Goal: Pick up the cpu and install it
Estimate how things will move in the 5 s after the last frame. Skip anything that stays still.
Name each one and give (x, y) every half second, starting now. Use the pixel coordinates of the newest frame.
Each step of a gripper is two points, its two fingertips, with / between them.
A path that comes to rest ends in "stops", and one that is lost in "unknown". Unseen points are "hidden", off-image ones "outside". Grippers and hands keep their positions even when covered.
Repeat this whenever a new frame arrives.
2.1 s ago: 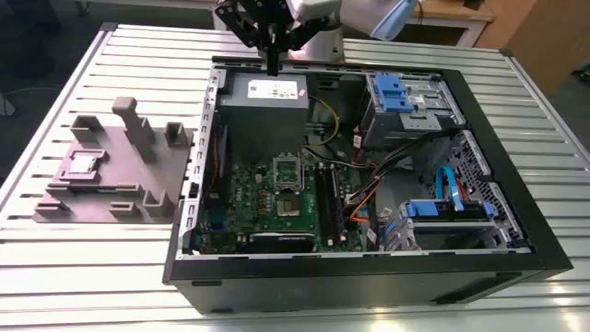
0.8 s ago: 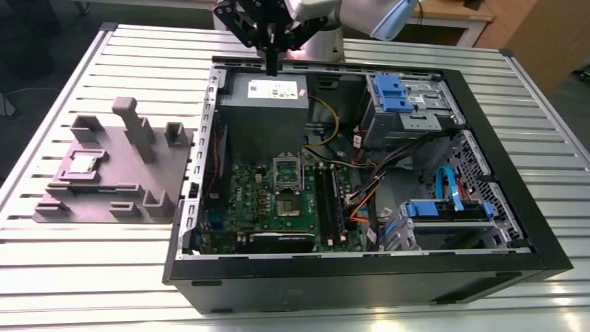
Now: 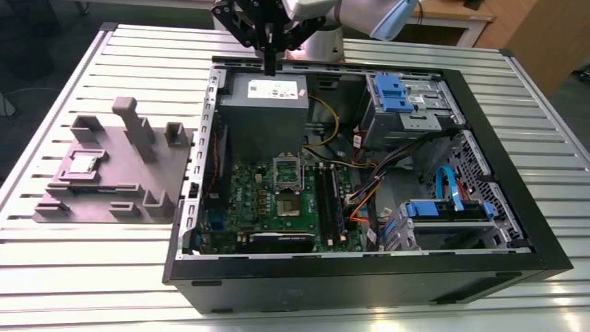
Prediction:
gripper: (271, 72)/(270, 72) (268, 72)/(268, 72) (267, 72)/(267, 72) (266, 72)/(265, 72) (263, 72)/(263, 72) (260, 72)/(260, 72) (259, 72)/(259, 72) stops

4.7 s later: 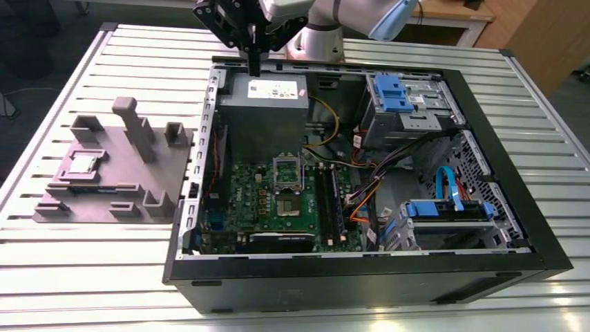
gripper: (256, 73)/(256, 73) (254, 73)/(254, 73) (253, 73)/(252, 73) (251, 73)/(251, 73) (251, 73)/(250, 73) (248, 73)/(248, 73) (245, 73)/(245, 73) (243, 73)/(242, 73) (240, 73)/(240, 73) stops

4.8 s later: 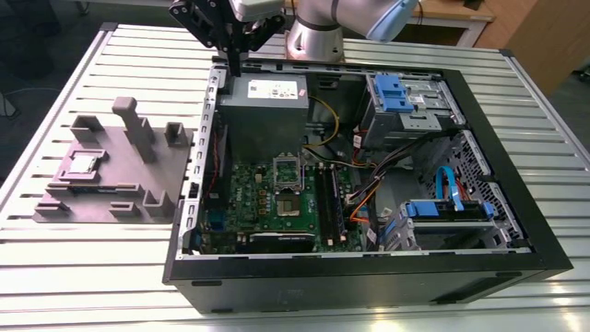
gripper: (236, 73)/(236, 73) (235, 73)/(235, 73) (233, 73)/(233, 73) (232, 74)/(232, 74) (230, 74)/(230, 74) (229, 74)/(228, 74) (227, 74)/(227, 74) (227, 74)/(227, 74) (227, 74)/(226, 74) (224, 74)/(224, 74) (221, 74)/(221, 74)

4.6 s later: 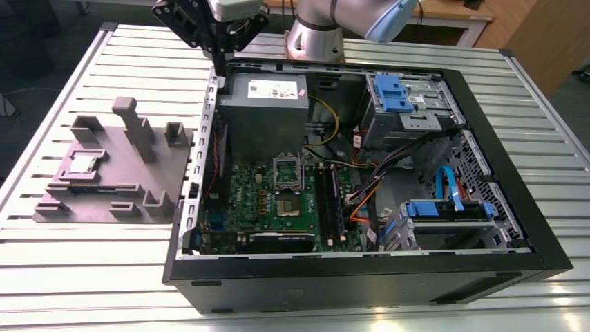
gripper: (223, 74)/(223, 74) (220, 74)/(220, 74) (218, 73)/(217, 73) (215, 73)/(215, 73) (213, 73)/(212, 73) (208, 73)/(208, 73) (205, 73)/(205, 73) stops

